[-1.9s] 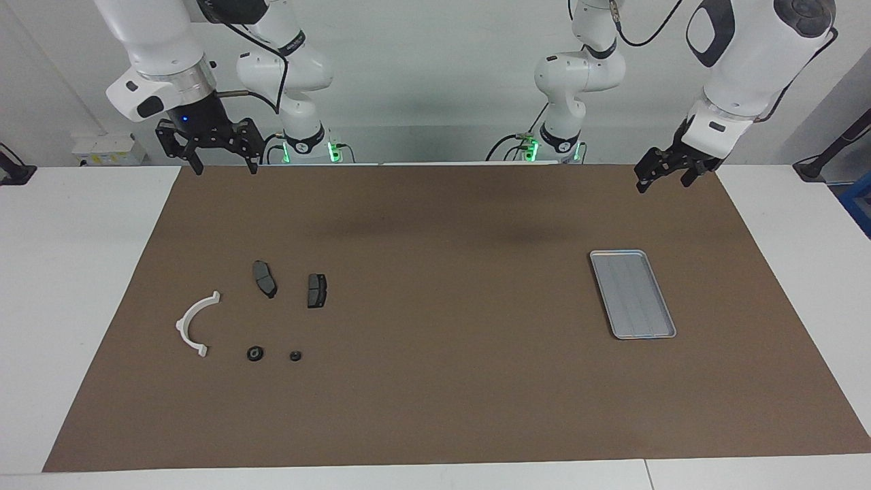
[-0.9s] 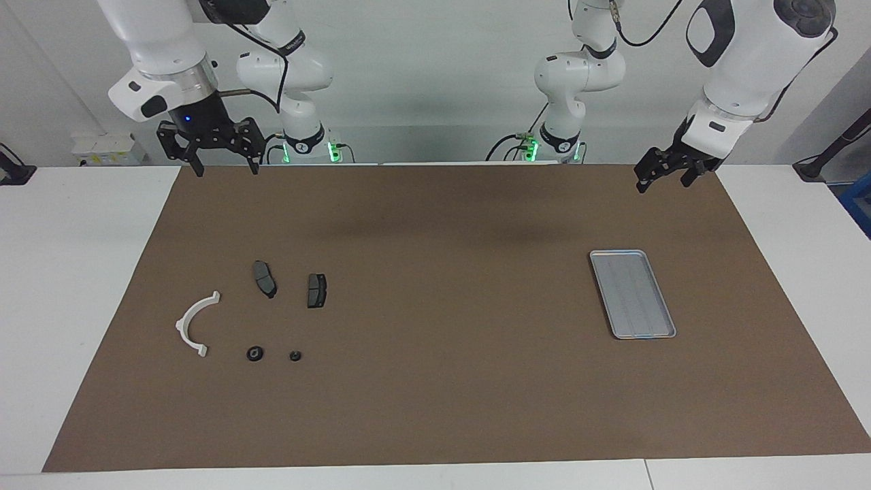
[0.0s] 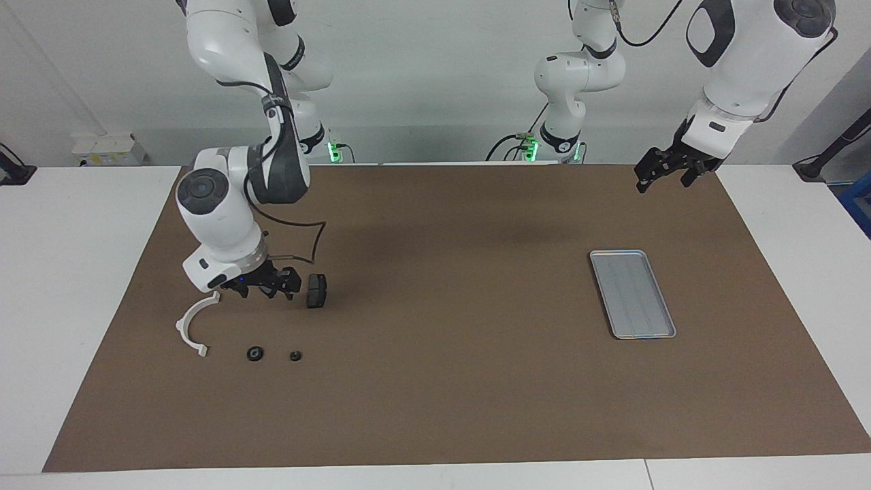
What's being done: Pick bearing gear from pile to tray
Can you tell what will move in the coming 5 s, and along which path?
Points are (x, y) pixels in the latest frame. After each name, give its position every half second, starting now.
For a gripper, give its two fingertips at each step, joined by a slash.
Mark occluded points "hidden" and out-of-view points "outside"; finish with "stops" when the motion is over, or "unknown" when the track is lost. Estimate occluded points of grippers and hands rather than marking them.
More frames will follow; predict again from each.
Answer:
small black bearing gear: (295, 357) (295, 357) (295, 357) (295, 357) (295, 357) (295, 357) (295, 357) (292, 344) (317, 292) (420, 223) (475, 243)
robot's right gripper: (255, 303)/(295, 305) (269, 333)/(308, 337) (273, 343)/(312, 349) (275, 350)/(310, 355) (279, 357)/(307, 363) (284, 358)/(303, 362) (284, 357)/(294, 359) (285, 351)/(294, 353) (282, 295)/(294, 296) (407, 221)/(417, 224) (471, 240)/(480, 244)

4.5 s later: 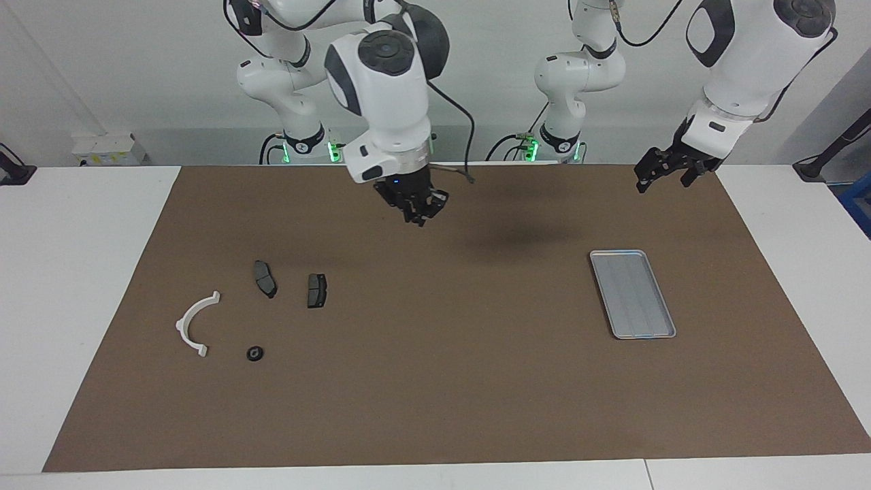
small black bearing gear: (421, 223) (475, 243) (483, 276) (481, 273) (480, 272) (480, 272) (480, 272) (480, 272) (480, 272) (480, 273) (505, 268)
robot's left gripper: (644, 189)/(685, 183) (644, 189)/(685, 183) (644, 189)/(685, 183) (644, 189)/(685, 183) (644, 188)/(685, 181) (607, 205)/(643, 192) (513, 258)/(546, 244) (468, 280)/(498, 265) (472, 281)/(493, 270) (471, 279)/(490, 270) (483, 275)/(490, 272)
robot's right gripper: (407, 220)/(418, 224) (471, 240)/(480, 245) (478, 274)/(485, 279) (477, 274)/(486, 280) (447, 259)/(475, 281) (351, 252)/(393, 265) (210, 287)/(260, 281) (210, 330)/(256, 325) (230, 345)/(271, 344) (234, 354)/(275, 353) (235, 358)/(272, 357)

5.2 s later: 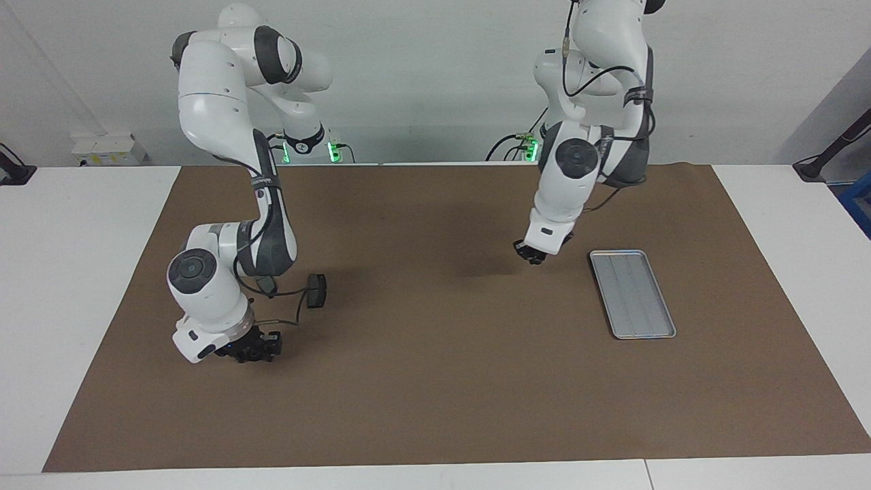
small black bearing gear: (533, 261) (611, 264) (629, 269) (625, 272) stops
larger black bearing gear: (255, 354) (251, 347) (294, 292) (377, 241) (472, 249) (489, 277) stops
robot's left gripper: (528, 263)/(536, 260) (628, 263)/(637, 262) (629, 269)/(637, 268) (623, 272)/(632, 271) (619, 272)/(628, 271) (611, 272)/(642, 269) (610, 274)/(644, 271) (598, 275)/(633, 270) (533, 276)/(566, 266) (477, 282)/(507, 268) (476, 288)/(504, 274)
robot's right gripper: (241, 359)/(269, 359) (246, 357)/(261, 357) (251, 289)/(269, 288) (372, 233)/(388, 237) (465, 245)/(478, 251) (479, 279)/(491, 286) (476, 280)/(489, 288) (435, 283)/(469, 302) (357, 296)/(398, 308) (302, 303)/(348, 306) (242, 269)/(292, 265)

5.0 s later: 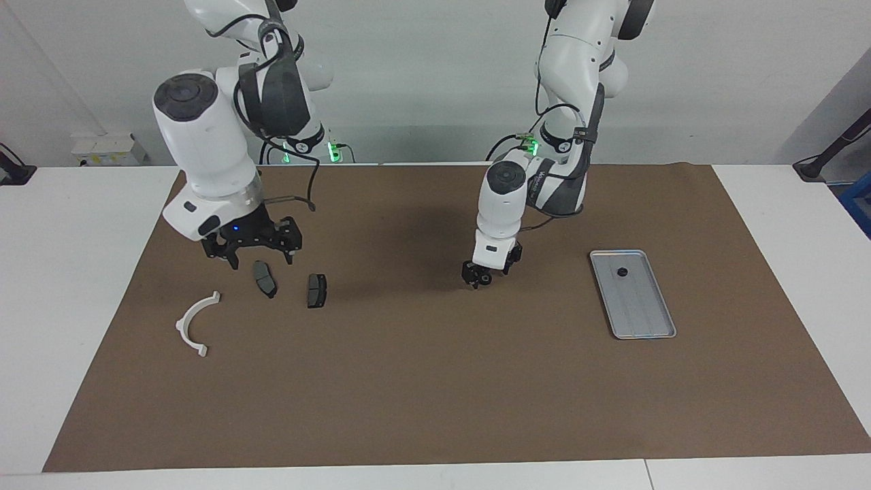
larger black bearing gear: (485, 279) (485, 279) (485, 279) (506, 281) (580, 286) (629, 292) (630, 299) stops
robot's left gripper: (476, 288)/(503, 274) (475, 287)/(497, 276) (478, 288)/(495, 279) (489, 288)/(500, 282) (591, 290)/(604, 286) (631, 296)/(644, 293) (630, 304)/(642, 301) (629, 305)/(641, 303) (630, 306)/(642, 304) (625, 307)/(646, 302) (644, 274)/(680, 265)
robot's right gripper: (237, 265)/(287, 260) (208, 195)/(260, 192) (197, 180)/(249, 177) stops

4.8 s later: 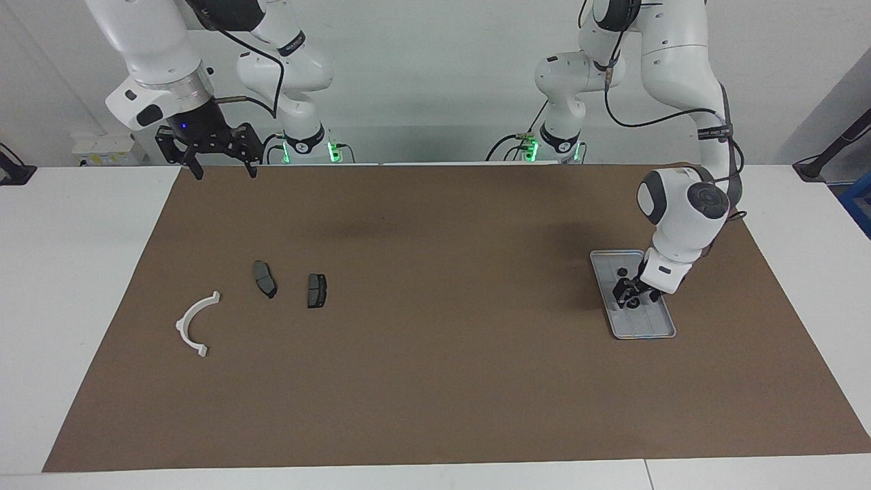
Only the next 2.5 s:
robot's left gripper: (632, 295)/(666, 287) (661, 221)/(700, 211) (655, 208)/(694, 199) (667, 200)/(709, 192) (676, 181)/(721, 175) (669, 186)/(713, 180)

